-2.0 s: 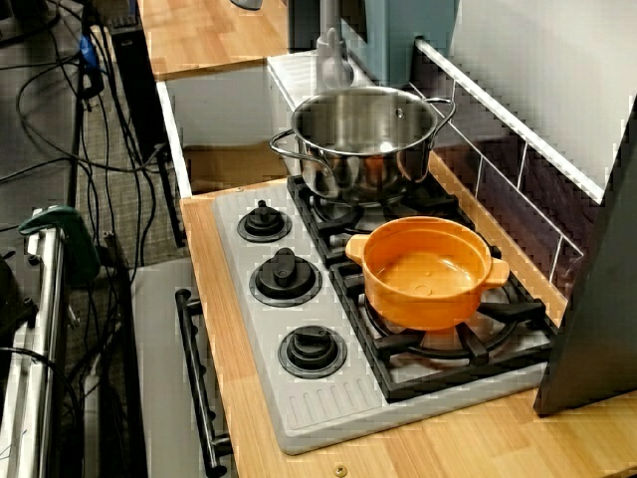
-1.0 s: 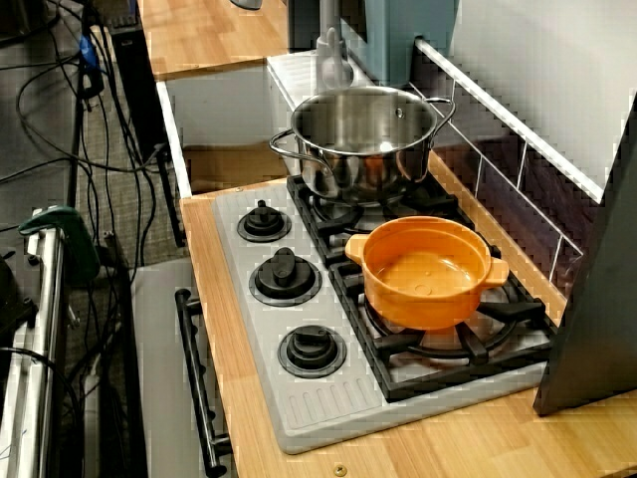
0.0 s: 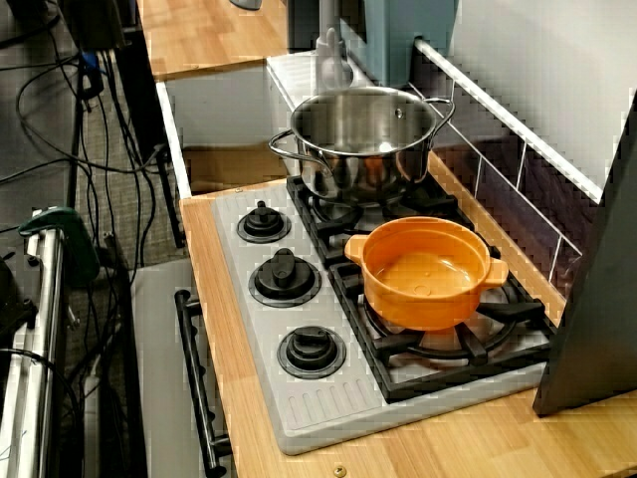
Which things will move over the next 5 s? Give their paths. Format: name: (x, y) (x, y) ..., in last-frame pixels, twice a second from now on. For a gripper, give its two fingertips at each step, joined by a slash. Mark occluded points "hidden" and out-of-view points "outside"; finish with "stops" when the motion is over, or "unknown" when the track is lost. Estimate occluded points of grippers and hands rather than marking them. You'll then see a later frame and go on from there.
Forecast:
black robot gripper: (102, 49)/(105, 12) (148, 55)/(150, 19) (171, 57)/(173, 20) (170, 56)/(172, 20) (196, 101)/(197, 58) (307, 221)/(308, 169) (359, 234)/(361, 182) (392, 227)/(395, 177) (406, 250)/(411, 198) (411, 263)/(418, 211) (426, 302)/(435, 246)

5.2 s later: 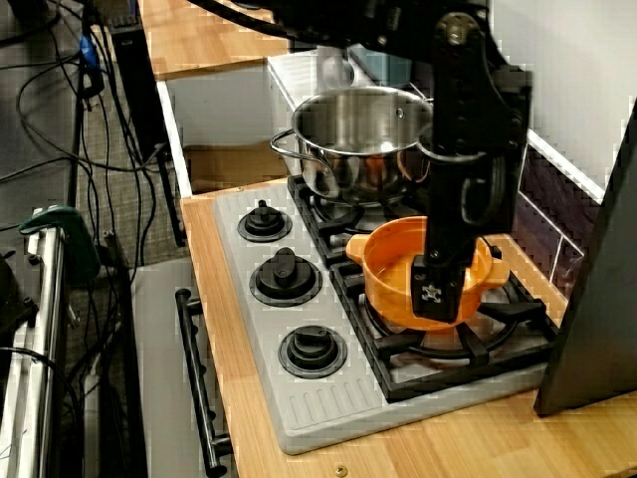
orange pot: (427, 273) (427, 273) (427, 273) (427, 273) (427, 273) (428, 272) (429, 272) (449, 271) (444, 272) stops
black robot gripper: (434, 321)/(444, 263) (434, 324)/(445, 267) (430, 327)/(442, 271) (421, 330)/(435, 274) (422, 339)/(437, 283) (426, 339)/(439, 292) (431, 330)/(441, 296) (432, 325)/(439, 308) (423, 317)/(435, 284) (409, 294)/(428, 244) (390, 270)/(424, 229)

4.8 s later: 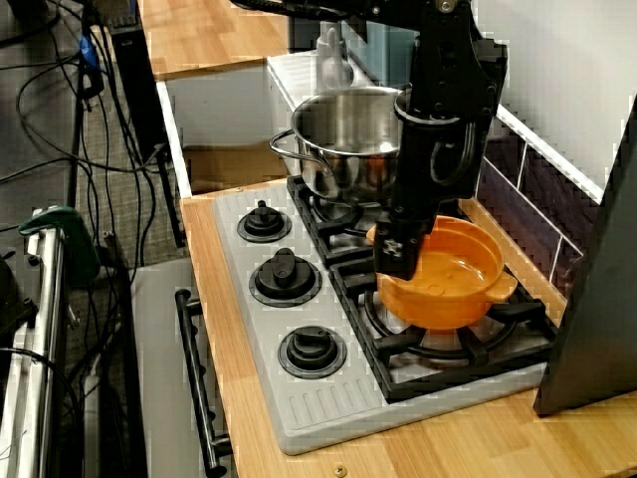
orange pot: (440, 272) (440, 272) (440, 272) (440, 272) (440, 272) (440, 272) (440, 272) (440, 272) (441, 271) (436, 262) (422, 249)
black robot gripper: (395, 278)/(421, 231) (384, 259)/(429, 226) (358, 239)/(411, 214) (336, 252)/(390, 224) (337, 270)/(396, 241) (359, 261)/(416, 232) (373, 294)/(423, 259) (379, 310)/(425, 275) (390, 315)/(424, 289) (393, 306)/(413, 289) (382, 291)/(394, 280)

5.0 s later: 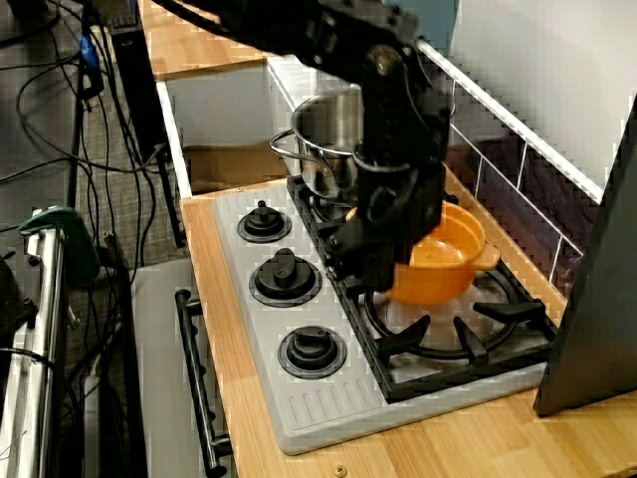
orange pot: (422, 249) (411, 217) (416, 257) (416, 272) (414, 274) (414, 274) (414, 274) (414, 274) (414, 274) (415, 275) (411, 283)
black robot gripper: (382, 291)/(394, 280) (371, 257)/(383, 247) (374, 297)/(386, 287) (361, 308)/(387, 285) (341, 294)/(380, 258) (346, 263)/(376, 225) (366, 242)/(379, 200) (392, 239)/(388, 196) (400, 245)/(392, 203) (404, 252)/(393, 212) (402, 250)/(396, 234)

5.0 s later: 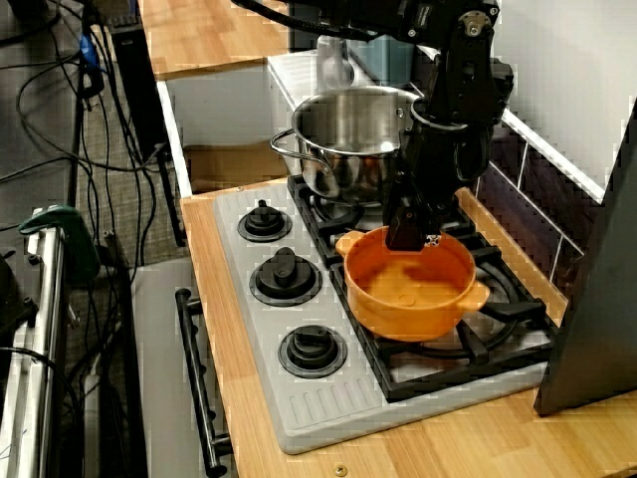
orange pot: (411, 283) (404, 285) (365, 203) (362, 194) (358, 186) (357, 191) (377, 229) (395, 247) (404, 256) (407, 267) (408, 268)
black robot gripper: (402, 250)/(396, 234) (391, 245)/(387, 234) (353, 163)/(352, 153) (350, 157)/(348, 147) (346, 150)/(344, 140) (347, 156)/(346, 146) (372, 186)/(373, 176) (417, 209)/(423, 200) (429, 220)/(435, 211) (427, 232)/(443, 218) (419, 238)/(452, 215)

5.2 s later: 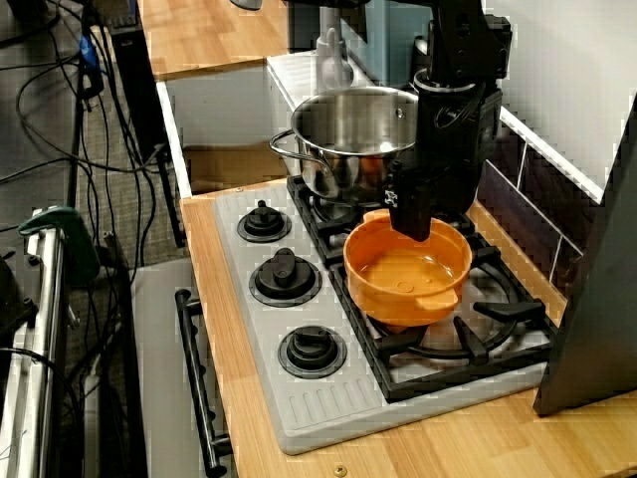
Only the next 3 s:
black robot gripper: (416, 240)/(456, 214) (428, 260)/(482, 234) (428, 276)/(491, 254) (428, 293)/(499, 279) (430, 293)/(504, 282) (432, 290)/(506, 279) (435, 292)/(506, 279)

